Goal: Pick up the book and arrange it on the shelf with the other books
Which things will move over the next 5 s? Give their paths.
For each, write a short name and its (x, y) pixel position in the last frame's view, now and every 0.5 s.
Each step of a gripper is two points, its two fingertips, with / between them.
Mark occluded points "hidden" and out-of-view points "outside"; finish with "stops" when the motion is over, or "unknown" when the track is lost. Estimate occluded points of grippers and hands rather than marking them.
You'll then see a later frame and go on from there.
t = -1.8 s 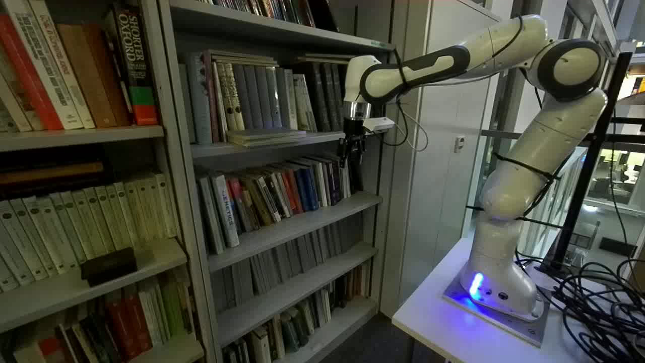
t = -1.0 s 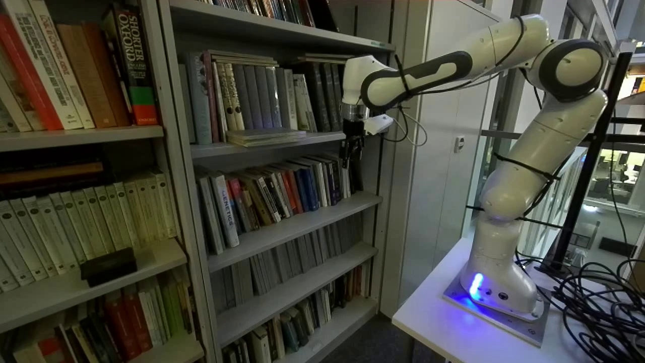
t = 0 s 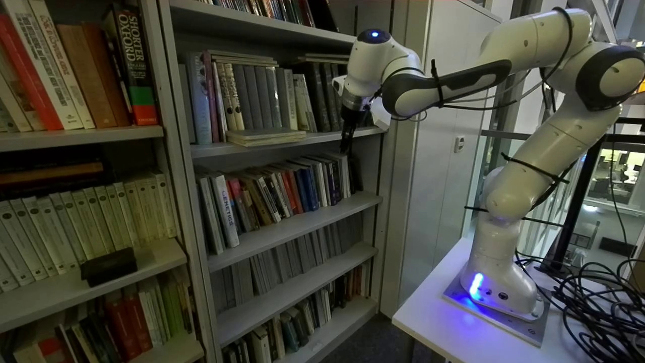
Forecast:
gripper: (347, 133)/(342, 151) (347, 133)/(341, 151) (330, 117)/(327, 139) (317, 93)/(319, 119) (312, 91)/(316, 117) (306, 99)/(311, 125) (292, 107)/(300, 132) (281, 102)/(288, 128) (273, 109)/(281, 135) (270, 114)/(278, 140) (267, 112)/(275, 137)

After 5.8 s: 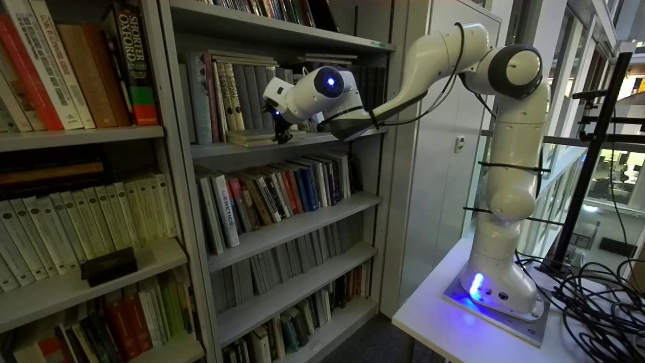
gripper: (264, 112)/(272, 137) (263, 115)/(271, 140) (263, 111)/(271, 137) (262, 111)/(270, 136) (262, 116)/(268, 136) (263, 124)/(265, 129) (264, 123)/(264, 123) (261, 116)/(265, 129) (259, 104)/(266, 130) (256, 96)/(263, 122) (256, 99)/(265, 125)

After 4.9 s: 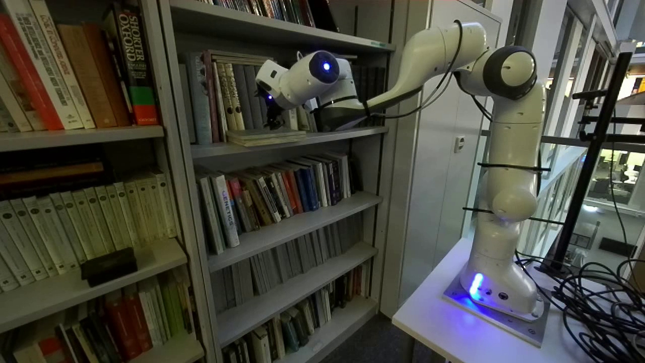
gripper: (256, 96)/(264, 123) (259, 110)/(269, 135) (261, 113)/(271, 137) (263, 114)/(272, 138) (262, 113)/(272, 137) (262, 111)/(272, 135) (260, 101)/(268, 126) (259, 97)/(267, 123) (257, 105)/(266, 130) stops

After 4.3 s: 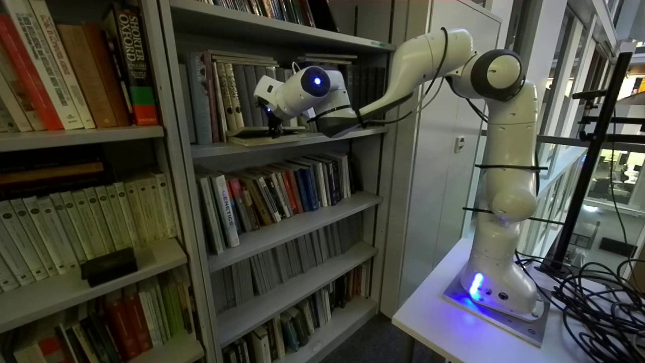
thin grey book: (264, 131) (264, 131) (264, 131) (264, 131) (264, 130) (264, 127) (263, 124) (261, 117) (258, 94) (254, 72) (248, 51)
gripper: (257, 107)/(266, 131) (257, 105)/(266, 130) (258, 109)/(268, 133) (260, 109)/(269, 132) (260, 108)/(269, 132) (260, 107)/(267, 127) (261, 114)/(264, 121) (261, 114)/(262, 117) (259, 87)/(260, 91) (259, 69)/(259, 73) (254, 49)/(254, 53)

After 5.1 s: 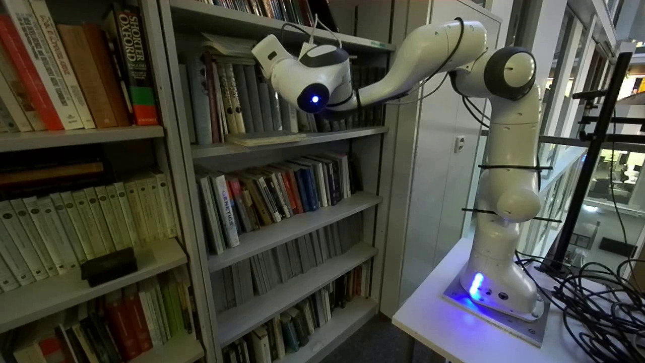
gripper: (253, 47)/(253, 51) (250, 46)/(250, 50) (247, 39)/(246, 42) (242, 35)/(242, 39) (244, 38)/(243, 42) (246, 43)/(246, 47) (248, 49)/(248, 53) (247, 46)/(247, 49) (244, 39)/(244, 50) stops

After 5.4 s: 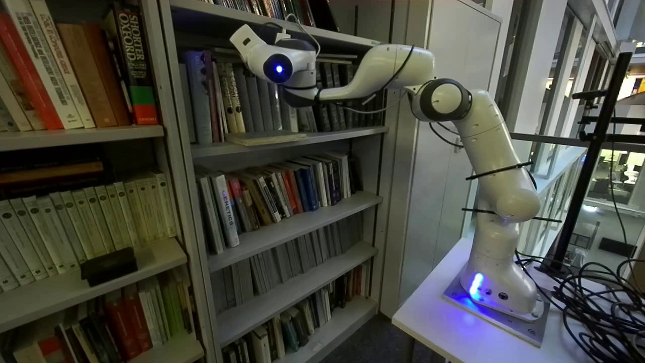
gripper: (243, 36)/(243, 62) (239, 40)/(239, 53) (236, 43)/(236, 53) (235, 40)/(235, 50) (239, 47)/(239, 50) (241, 47)/(241, 51) (241, 46)/(241, 50) (240, 43)/(240, 47) (237, 49)/(237, 53) stops

